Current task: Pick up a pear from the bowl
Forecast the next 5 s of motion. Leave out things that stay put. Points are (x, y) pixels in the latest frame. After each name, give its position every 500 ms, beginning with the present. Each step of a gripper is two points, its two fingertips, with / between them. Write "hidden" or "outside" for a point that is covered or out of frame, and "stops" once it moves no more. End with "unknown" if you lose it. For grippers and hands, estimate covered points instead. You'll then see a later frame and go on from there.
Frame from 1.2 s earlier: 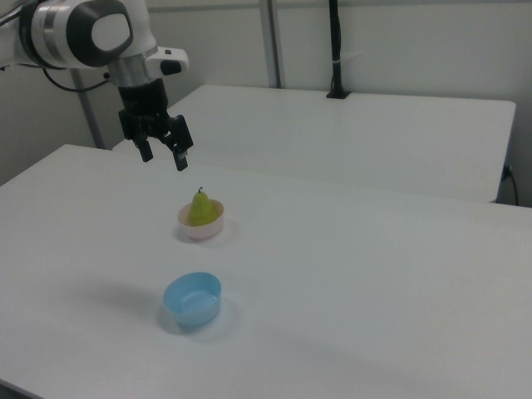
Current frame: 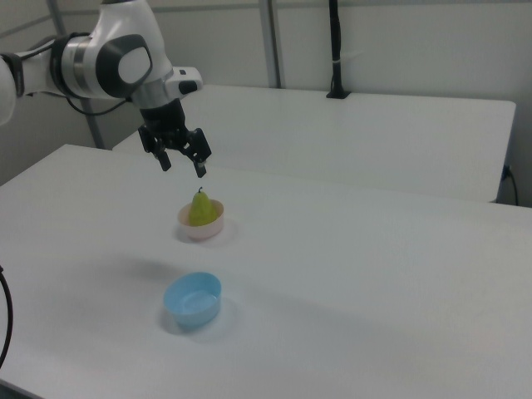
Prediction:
green pear: (202, 210) (202, 210) (202, 210) (202, 210) (201, 210) (200, 201) (197, 184) (225, 187) (256, 193) (268, 210) (274, 219)
gripper: (202, 175)/(170, 169) (204, 185)/(173, 181) (213, 205)/(184, 201) (213, 211)/(186, 208) (213, 219)/(188, 216) (212, 215)/(192, 212) (208, 193)/(187, 191) (233, 175)/(211, 172) (267, 200)/(245, 197) (280, 222)/(259, 220) (285, 210)/(254, 208)

